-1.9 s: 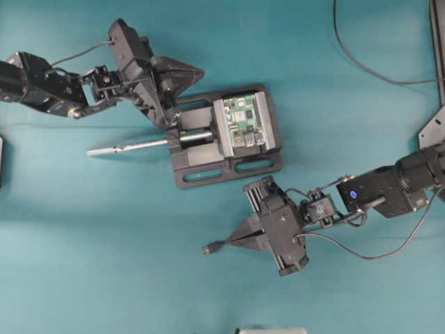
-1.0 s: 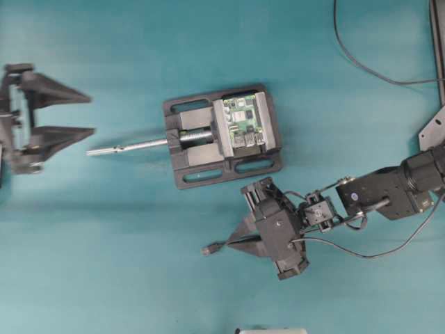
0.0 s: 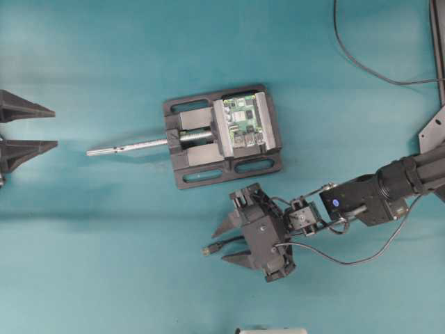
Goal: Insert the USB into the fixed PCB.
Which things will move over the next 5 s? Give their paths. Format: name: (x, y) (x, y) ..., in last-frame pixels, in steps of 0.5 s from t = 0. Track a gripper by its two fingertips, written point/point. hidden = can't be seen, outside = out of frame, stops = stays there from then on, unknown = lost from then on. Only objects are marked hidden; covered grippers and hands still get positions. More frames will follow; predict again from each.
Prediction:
black USB cable plug: (212, 248) (212, 248) (212, 248) (212, 248) (213, 248) (215, 238) (235, 206) (256, 184) (266, 174) (267, 166) (266, 161)
robot's right gripper: (223, 267)/(210, 238) (221, 261)/(212, 241) (218, 262)/(209, 241) (219, 261)/(212, 245) (226, 261)/(221, 250) (221, 252)/(217, 240) (229, 214)/(232, 201) (263, 187)/(273, 180) (265, 180)/(277, 176) (266, 174)/(279, 170) (266, 167)/(278, 164)

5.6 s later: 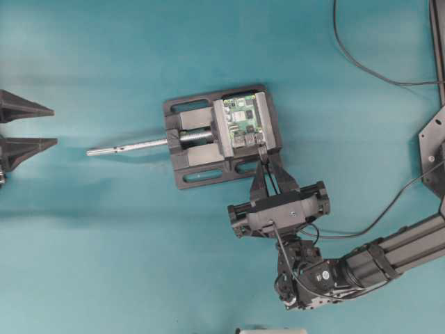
robot's right gripper: (263, 161)/(275, 158) (263, 157)/(275, 154) (262, 156)/(275, 153) (261, 155)/(274, 152) (260, 155)/(272, 151) (259, 153)/(271, 150) (258, 151)/(270, 148) (258, 150)/(271, 147) (258, 147)/(270, 143) (258, 145)/(270, 141) (257, 142)/(269, 138)

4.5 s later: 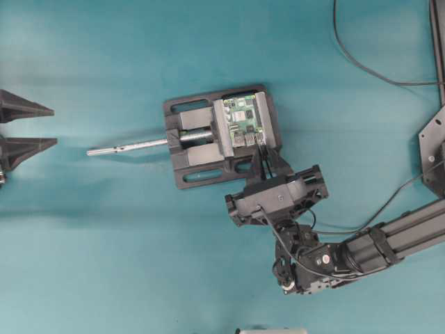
robot's right gripper: (258, 145)/(270, 142) (257, 142)/(269, 138) (257, 139)/(269, 136) (257, 137)/(269, 133) (257, 137)/(269, 133) (260, 140)/(273, 137) (255, 144)/(267, 140) (253, 143)/(272, 138) (252, 143)/(273, 139) (251, 151)/(272, 146) (272, 138)/(293, 129)

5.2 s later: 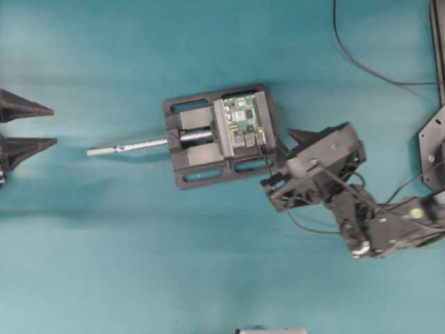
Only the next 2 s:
robot's right gripper: (277, 133)/(297, 122) (299, 111)/(313, 94) (360, 100)/(364, 87) (370, 110)/(372, 104) (369, 125)/(369, 119)

